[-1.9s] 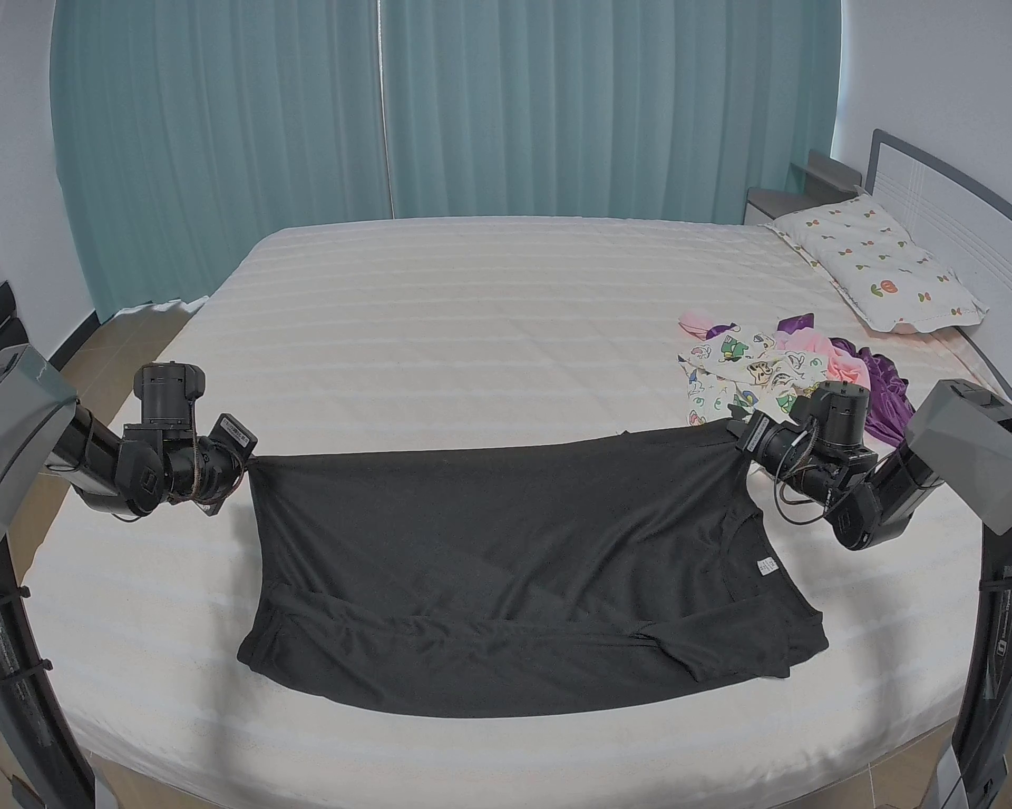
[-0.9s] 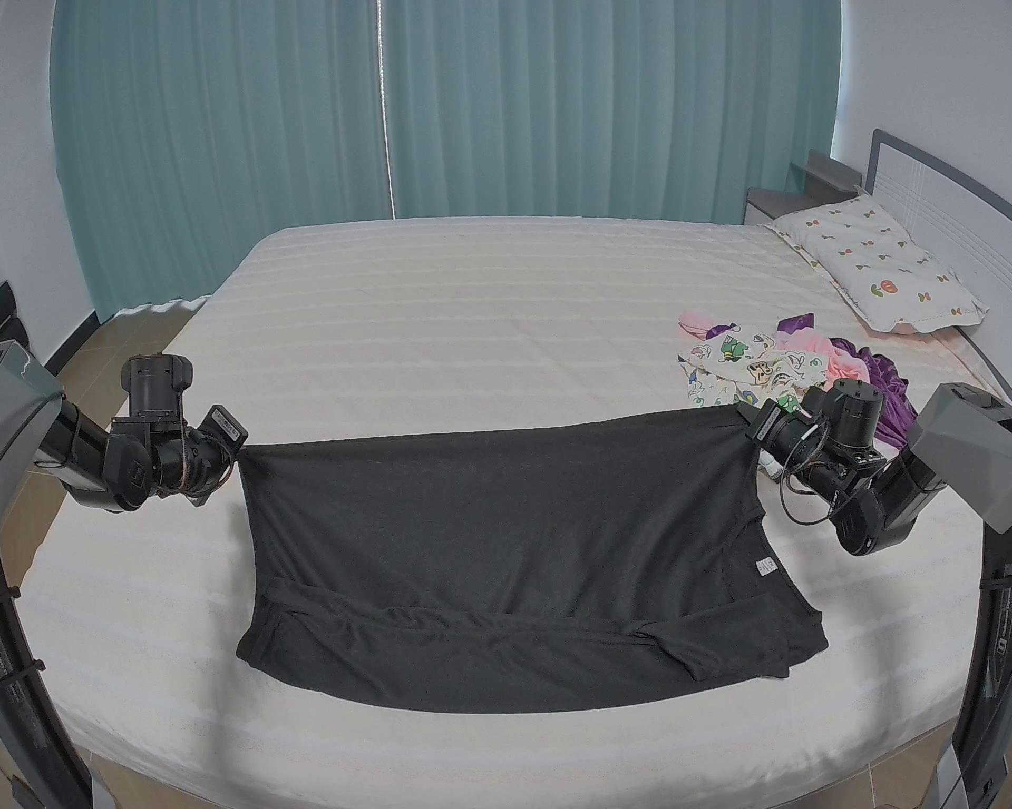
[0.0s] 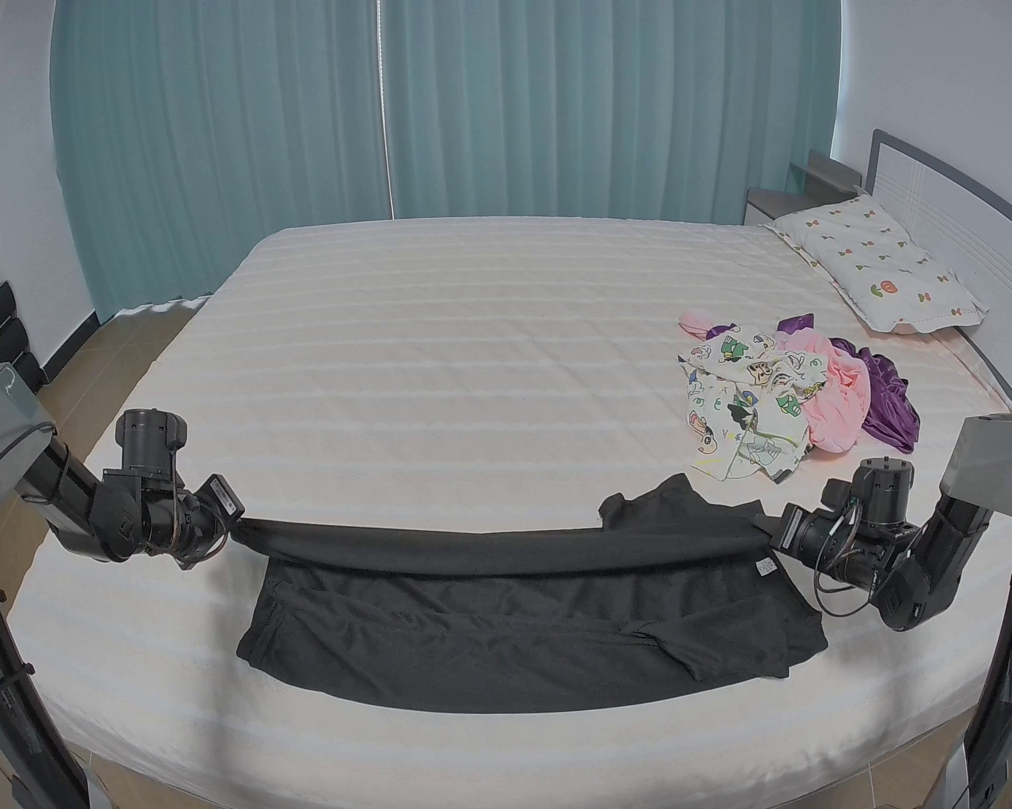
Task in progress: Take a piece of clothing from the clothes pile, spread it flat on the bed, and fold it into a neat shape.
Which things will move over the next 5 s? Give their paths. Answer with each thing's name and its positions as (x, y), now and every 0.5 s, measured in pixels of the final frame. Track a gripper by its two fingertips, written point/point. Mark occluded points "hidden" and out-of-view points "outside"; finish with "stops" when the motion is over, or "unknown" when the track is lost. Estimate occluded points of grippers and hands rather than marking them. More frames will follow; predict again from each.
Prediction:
robot's left gripper: (235, 523)/(237, 520) (241, 567)/(243, 564) (233, 596)/(265, 566) (216, 571)/(249, 508) (229, 558)/(256, 487) (232, 563)/(259, 493) (233, 566)/(260, 496) (234, 568)/(261, 498) (234, 569)/(261, 499) (232, 586)/(265, 520) (245, 597)/(282, 538)
robot's right gripper: (762, 513)/(764, 514) (764, 562)/(767, 564) (749, 566)/(785, 579) (764, 510)/(797, 537) (715, 505)/(750, 535) (702, 525)/(737, 553) (728, 545)/(729, 547) (747, 562)/(749, 564) (750, 582)/(755, 585) (751, 565)/(782, 596) (768, 552)/(797, 593)

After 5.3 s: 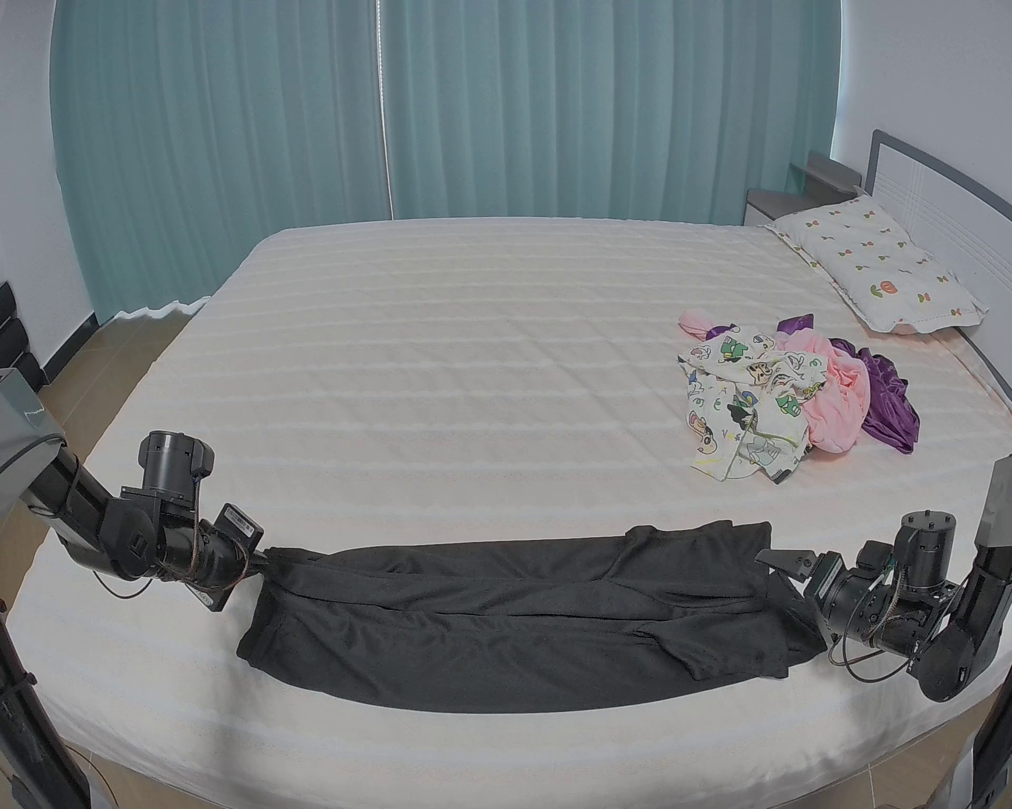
robot's left gripper: (260, 567)/(265, 559) (259, 539)/(260, 535) (257, 525)/(259, 521) (259, 525)/(261, 521) (259, 525)/(261, 521) (259, 524)/(260, 520) (250, 456)/(251, 452) (256, 488)/(257, 484) (262, 545)/(264, 541) (266, 570)/(268, 567) (240, 601)/(279, 542)
robot's right gripper: (762, 552)/(789, 598) (736, 542)/(761, 594) (737, 561)/(766, 614) (739, 556)/(769, 611) (741, 558)/(759, 595) (754, 565)/(756, 568) (774, 459)/(775, 463) (769, 514)/(771, 517) (767, 577)/(769, 580) (767, 589)/(769, 592) (763, 563)/(790, 611)

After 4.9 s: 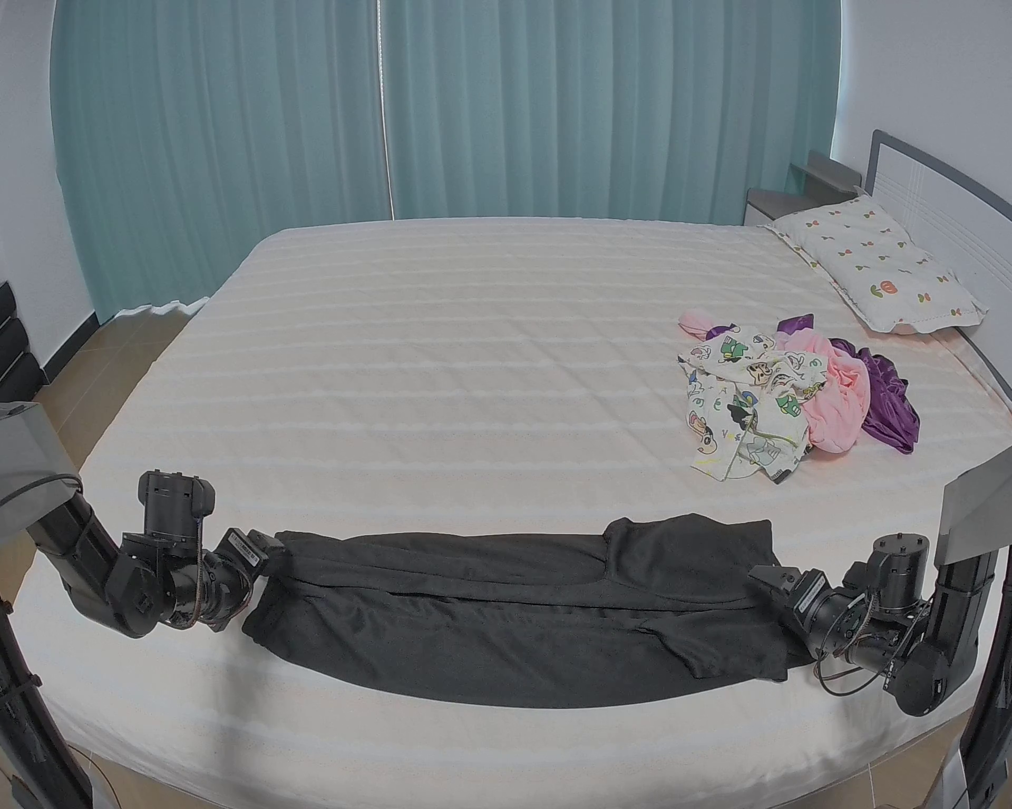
black T-shirt: (544, 612) (544, 612) (546, 597) (547, 585) (545, 585) (536, 589) stops
robot's left gripper: (245, 601)/(281, 548) (233, 629)/(272, 569) (242, 641)/(281, 582) (265, 628)/(303, 565) (268, 625)/(271, 622) (249, 662)/(252, 659) (223, 675)/(271, 633) (205, 624)/(251, 566) (212, 600)/(258, 541) (247, 590)/(289, 529) (266, 549)/(268, 546)
robot's right gripper: (757, 568)/(785, 614) (788, 557)/(812, 607) (790, 560)/(814, 610) (784, 562)/(809, 611) (783, 564)/(808, 613) (782, 564)/(808, 613) (779, 565)/(805, 614) (779, 565)/(805, 614) (778, 567)/(805, 615) (777, 570)/(803, 618) (769, 541)/(794, 590)

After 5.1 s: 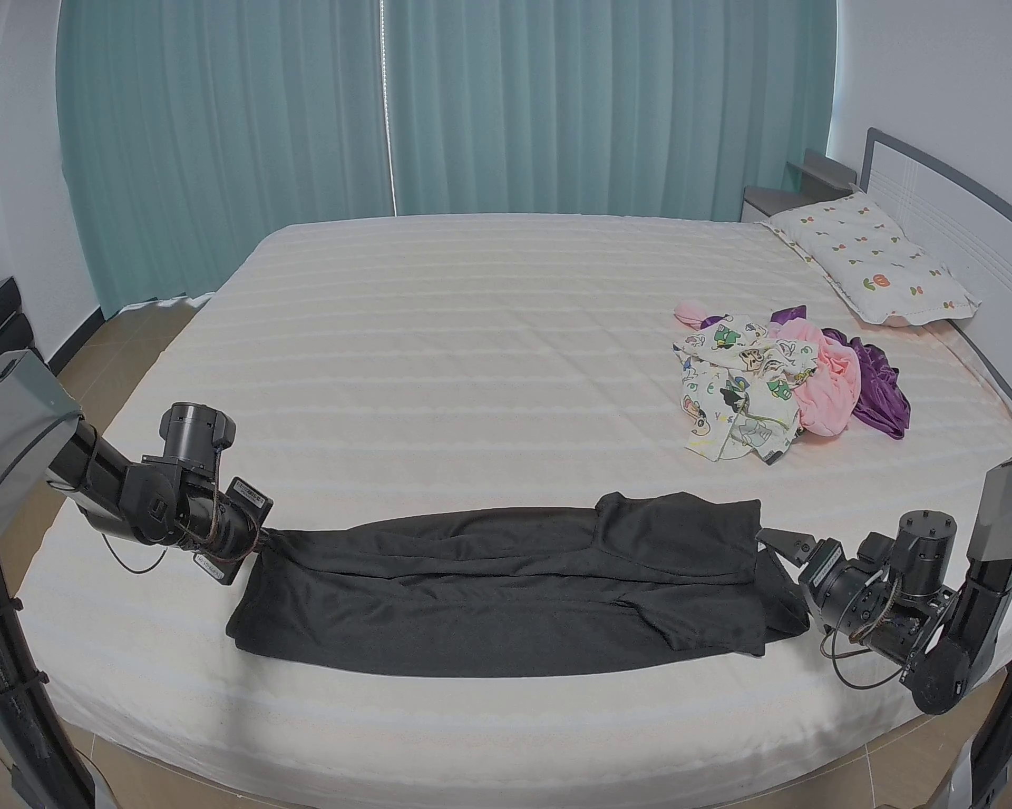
robot's left gripper: (265, 541)/(267, 537) (259, 532)/(261, 528) (257, 529)/(258, 525) (256, 528)/(258, 524) (257, 541)/(259, 537) (259, 565)/(261, 562) (238, 601)/(274, 549) (218, 637)/(269, 589) (243, 630)/(251, 623) (230, 649)/(233, 646) (197, 638)/(252, 596)
robot's right gripper: (764, 531)/(789, 581) (730, 529)/(758, 577) (720, 537)/(748, 581) (740, 541)/(741, 544) (766, 515)/(767, 518) (764, 553)/(766, 556) (752, 543)/(778, 580) (775, 544)/(802, 589) (783, 544)/(808, 593) stops

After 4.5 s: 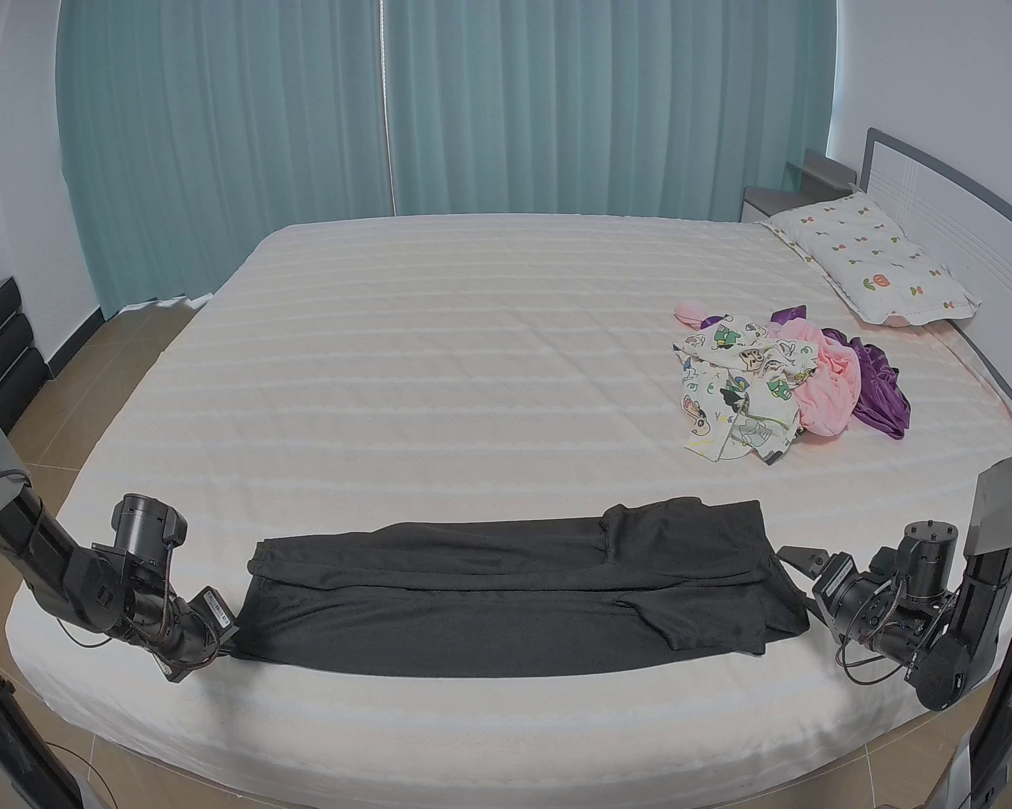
black T-shirt: (530, 596) (530, 596) (530, 596) (530, 596) (528, 596) (525, 596) (504, 596) (477, 596) stops
robot's left gripper: (230, 649)/(233, 646) (197, 638)/(252, 596) (223, 586)/(285, 577) (249, 579)/(309, 572) (262, 586)/(310, 580) (271, 585)/(276, 585) (236, 559)/(240, 558) (201, 553)/(205, 551) (218, 542)/(222, 540) (261, 542)/(266, 539) (322, 560)/(328, 557)
robot's right gripper: (784, 548)/(808, 596) (784, 547)/(808, 596) (781, 549)/(806, 597) (780, 549)/(806, 597) (780, 549)/(806, 597) (781, 548)/(806, 596) (782, 547)/(807, 595) (784, 546)/(809, 594) (788, 542)/(811, 591) (798, 530)/(819, 582) (800, 527)/(820, 579)

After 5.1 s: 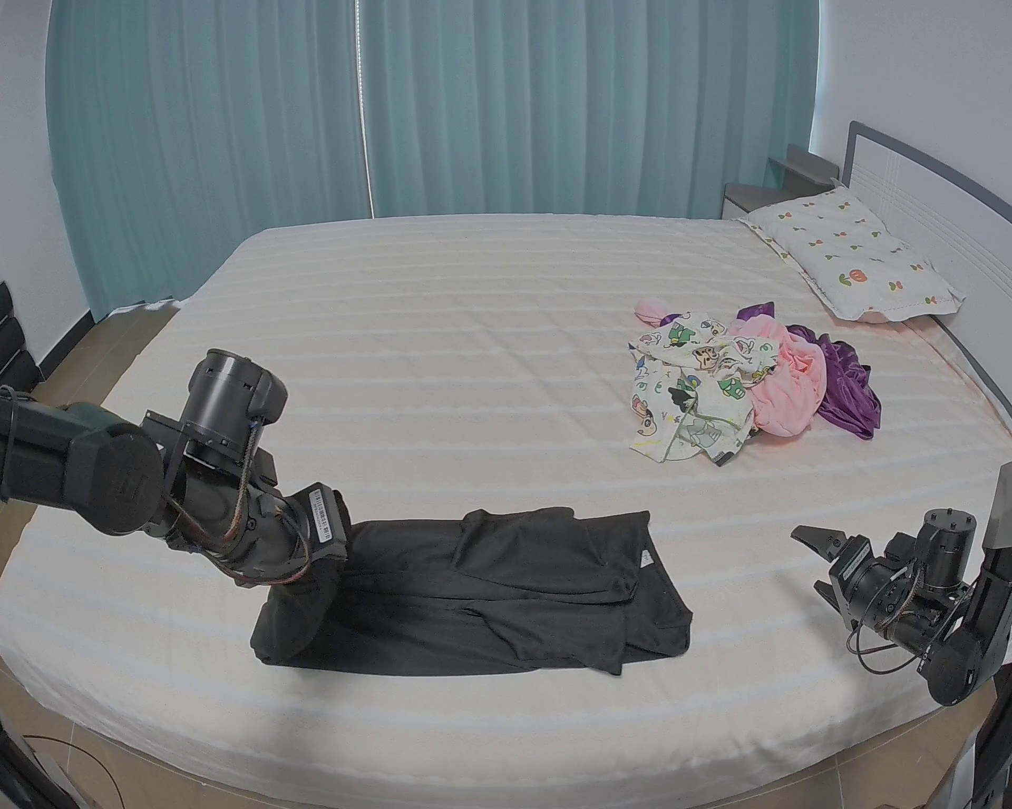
black T-shirt: (466, 591) (419, 588) (372, 588) (373, 580) (374, 573) (375, 566) (381, 560) (436, 562) (490, 565) (542, 568) (552, 569)
robot's left gripper: (336, 557)/(342, 554) (397, 539)/(404, 536) (449, 541)/(456, 537) (439, 554)/(488, 528) (389, 560)/(461, 501) (330, 579)/(395, 515) (314, 596)/(376, 531) (281, 578)/(331, 506) (283, 580)/(327, 505) (286, 595)/(331, 522) (286, 597)/(331, 525)
robot's right gripper: (800, 527)/(820, 579) (800, 528)/(820, 579) (801, 528)/(821, 580) (802, 529)/(822, 581) (800, 530)/(821, 582) (795, 539)/(817, 590) (777, 548)/(801, 597) (717, 546)/(748, 588) (646, 557)/(698, 591) (626, 540)/(690, 562) (634, 579)/(700, 592)

